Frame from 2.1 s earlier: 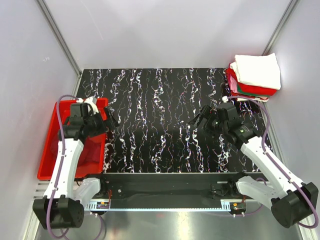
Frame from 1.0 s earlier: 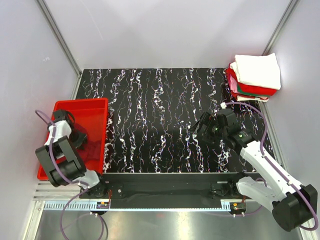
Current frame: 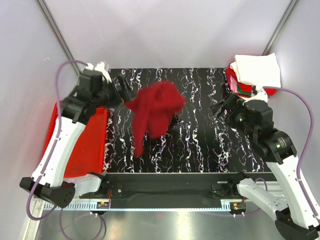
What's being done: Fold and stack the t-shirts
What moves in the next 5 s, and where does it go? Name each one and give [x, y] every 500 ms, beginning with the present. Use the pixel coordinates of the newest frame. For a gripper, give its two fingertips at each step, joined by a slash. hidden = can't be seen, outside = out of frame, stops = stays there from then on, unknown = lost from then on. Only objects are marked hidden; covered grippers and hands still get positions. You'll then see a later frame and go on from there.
dark red t-shirt: [155, 110] [157, 126] [158, 126] [158, 126] [171, 127] [190, 137] [193, 137] [193, 137] [192, 137] [188, 136] [184, 136]
left gripper: [133, 97]/[122, 104] [138, 137]/[123, 141] [133, 144]/[117, 148] [126, 143]/[123, 144] [126, 125]/[120, 129] [129, 117]/[114, 125] [130, 130]/[111, 136] [132, 125]/[115, 131] [127, 123]/[122, 126] [121, 115]/[118, 117] [103, 102]/[101, 105]
right gripper: [210, 108]/[217, 118] [189, 136]/[201, 142] [175, 141]/[188, 146] [175, 142]/[179, 145] [196, 131]/[203, 135] [211, 130]/[228, 140] [194, 159]/[210, 167] [180, 169]/[202, 175] [181, 171]/[197, 174] [199, 154]/[203, 157] [237, 133]/[239, 135]

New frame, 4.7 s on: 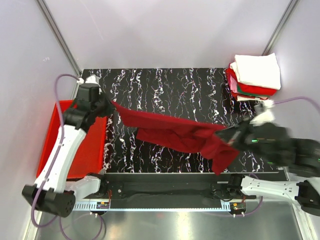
dark red t-shirt: [182, 136] [184, 137] [166, 137] [185, 130] [191, 127] [190, 127] [179, 127] [170, 128] [170, 128] [170, 127] [175, 119]
left gripper: [114, 104]/[111, 106] [94, 102]/[92, 104] [100, 90]/[98, 93] [118, 91]/[104, 97] [142, 95]/[123, 101] [164, 101]/[145, 104] [150, 104]/[132, 110] [136, 107]/[118, 116] [135, 117]/[116, 123] [131, 125]/[113, 128] [130, 125]/[112, 129]
right gripper: [216, 133]/[218, 135] [255, 133]/[257, 135] [228, 102]/[230, 105] [207, 92]/[219, 94] [199, 95]/[216, 98] [197, 105]/[216, 110] [197, 110]/[216, 116] [194, 100]/[212, 106] [190, 88]/[207, 94] [193, 76]/[206, 84] [197, 63]/[206, 72]

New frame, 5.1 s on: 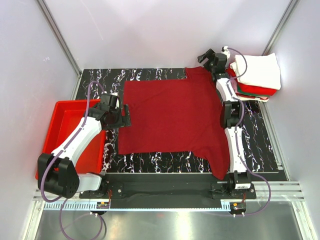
left gripper: [130, 125]/[111, 128] [129, 124]/[111, 128] [128, 124]/[111, 128] [128, 125]/[111, 128] [128, 125]/[111, 128] [128, 125]/[111, 128] [128, 125]/[111, 128] [128, 125]/[111, 128] [128, 125]/[111, 129] [130, 125]/[112, 130] [137, 128]/[117, 134]
right gripper: [198, 59]/[206, 68] [195, 92]/[206, 100] [191, 135]/[208, 141] [190, 154]/[207, 160] [195, 153]/[204, 156] [186, 149]/[204, 153] [180, 157]/[201, 161] [182, 159]/[201, 164] [200, 154]/[213, 164] [206, 132]/[222, 144] [207, 128]/[224, 140]

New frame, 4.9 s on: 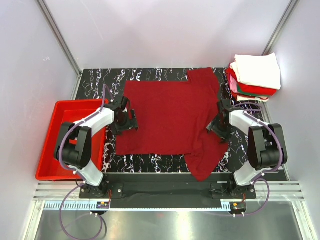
dark red t-shirt: [174, 119] [176, 119] [177, 119] [174, 109] [173, 104] stops
left gripper: [137, 128]/[117, 134] [138, 121]/[118, 127] [142, 110]/[123, 116] [137, 96]/[120, 103] [133, 93]/[115, 101] [128, 122]/[109, 130] [129, 131]/[109, 139] [129, 131]/[109, 139] [129, 131]/[110, 139] stops
right gripper: [207, 130]/[224, 142] [206, 118]/[222, 128] [200, 110]/[216, 117] [195, 95]/[209, 102] [201, 98]/[216, 106] [208, 142]/[224, 151] [208, 148]/[224, 157] [206, 152]/[218, 161] [208, 151]/[217, 158] [210, 151]/[216, 155] [212, 149]/[215, 151]

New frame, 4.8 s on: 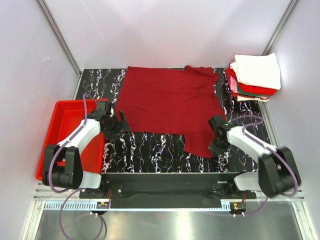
dark red t-shirt: [173, 104] [173, 104] [173, 104] [174, 107] [173, 115] [173, 123] [173, 125] [171, 117] [170, 113] stops
left gripper: [130, 130]/[110, 139] [130, 124]/[112, 134] [128, 125]/[118, 130] [126, 129]/[123, 131] [124, 142]/[121, 144] [124, 151]/[122, 153] [125, 150]/[122, 152] [125, 136]/[123, 137] [122, 131]/[120, 132] [123, 131]/[120, 132] [124, 122]/[108, 127]
right gripper: [211, 150]/[215, 153] [213, 146]/[216, 148] [215, 142]/[218, 145] [221, 142]/[224, 144] [230, 147]/[233, 149] [228, 157]/[231, 159] [223, 151]/[225, 153] [212, 119]/[215, 121] [213, 106]/[216, 108] [210, 102]/[213, 104] [201, 96]/[215, 102]

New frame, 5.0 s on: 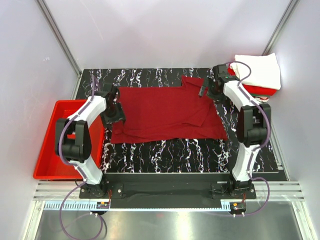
left gripper: [125, 121]/[107, 127] [126, 126]/[109, 132] [125, 119]/[109, 126] [128, 119]/[112, 124] [128, 129]/[111, 132] [125, 132]/[109, 135] [125, 133]/[109, 136] [125, 133]/[109, 136] [126, 133]/[109, 136] [126, 133]/[110, 136] [127, 124]/[110, 127]
right gripper: [200, 96]/[215, 101] [204, 115]/[220, 123] [206, 123]/[222, 132] [203, 122]/[219, 131] [201, 122]/[211, 126] [198, 113]/[201, 115] [190, 90]/[199, 95] [199, 77]/[209, 84] [205, 78]/[213, 84] [208, 80]/[214, 85] [209, 80]/[213, 83]

